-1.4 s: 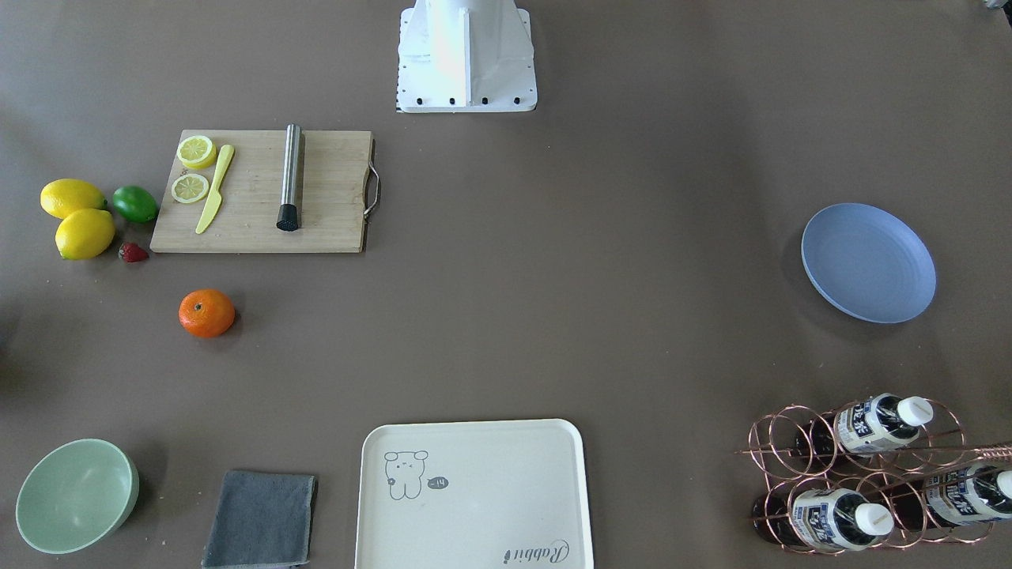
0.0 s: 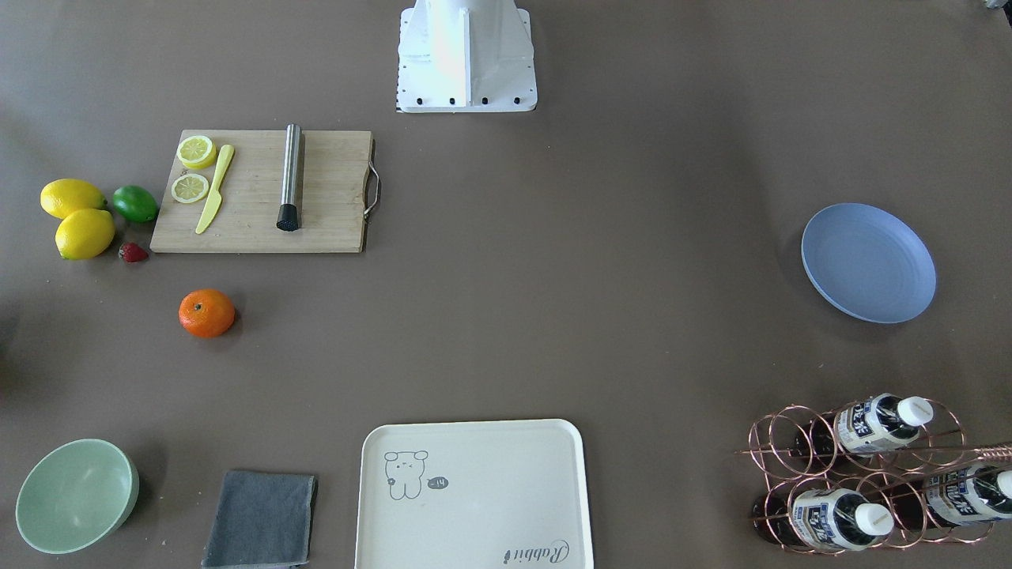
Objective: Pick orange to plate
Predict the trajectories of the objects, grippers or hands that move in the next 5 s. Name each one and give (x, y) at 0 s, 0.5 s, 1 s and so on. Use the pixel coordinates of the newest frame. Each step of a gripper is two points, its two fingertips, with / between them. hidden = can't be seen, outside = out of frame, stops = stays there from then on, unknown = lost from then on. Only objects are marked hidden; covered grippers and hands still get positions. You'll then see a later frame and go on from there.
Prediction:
robot's left gripper: outside outside outside outside outside outside outside/(994, 235) (991, 271)/(940, 263) (971, 278)/(930, 272) (956, 280)/(923, 275) (944, 282)/(925, 279)

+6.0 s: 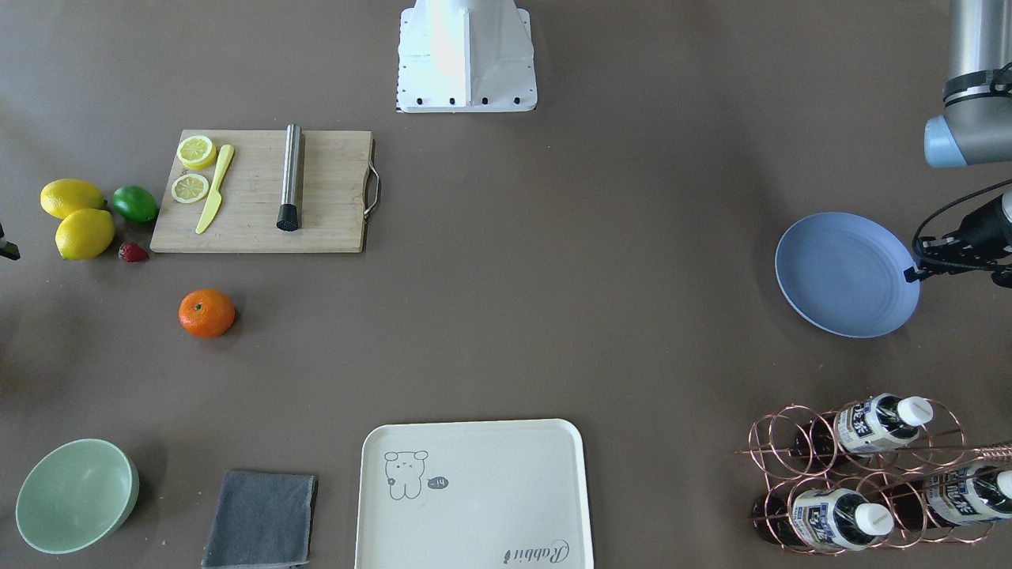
blue plate: (848, 275) (754, 264) (660, 253) (564, 241) (504, 230) (486, 221) (468, 212) stops
orange: (207, 313) (207, 313) (207, 313) (207, 313) (207, 313) (208, 313) (209, 313) (263, 293) (335, 267) (407, 241) (434, 226)
robot's left gripper: (913, 282)/(910, 282) (844, 265)/(842, 265) (729, 245)/(727, 245) (619, 237)/(617, 237) (546, 216)/(544, 216) (526, 206)/(524, 206) (524, 204)/(522, 204) (525, 203)/(522, 203) (578, 209)/(536, 210) (663, 237)/(615, 237) (705, 256)/(656, 256)
robot's right gripper: (18, 255)/outside (104, 262)/(37, 290) (180, 274)/(116, 300) (202, 303)/(140, 326) (218, 306)/(157, 326) (240, 301)/(181, 319) (235, 304)/(177, 322) (235, 307)/(183, 323) (292, 301)/(245, 316) (427, 239)/(383, 251) (474, 211)/(432, 222)

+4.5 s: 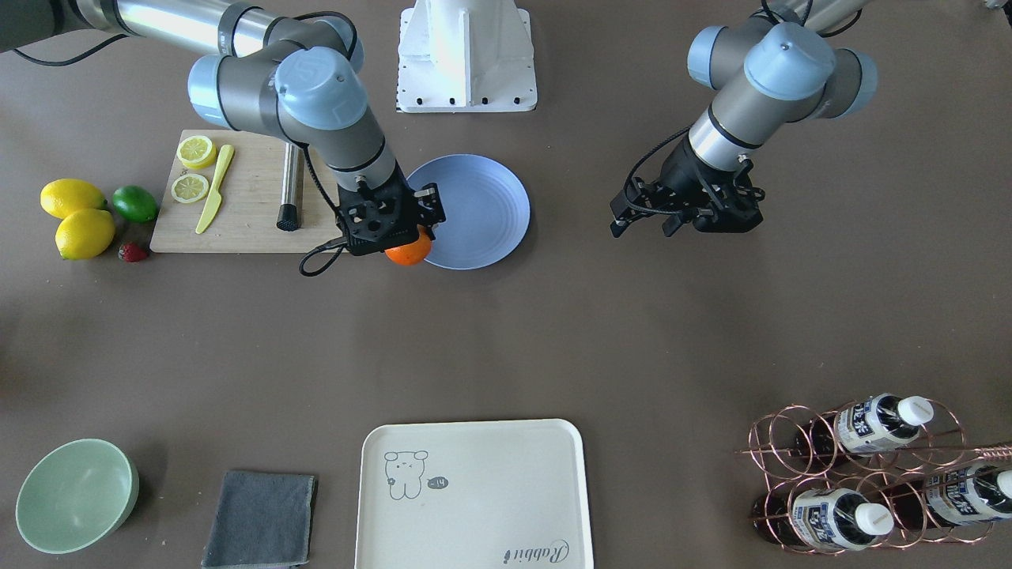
orange: (406, 242) (434, 226) (459, 212) stops
robot's left gripper: (662, 236)/(614, 236) (704, 256)/(655, 256) (707, 257)/(658, 257) (711, 257)/(662, 257) (777, 267)/(725, 266) (965, 264)/(904, 257) outside stops
robot's right gripper: (426, 240)/(381, 252) (474, 211)/(432, 222) (481, 209)/(440, 219) (487, 202)/(437, 215) (419, 230)/(361, 242) (177, 281)/(106, 299) outside outside outside outside outside

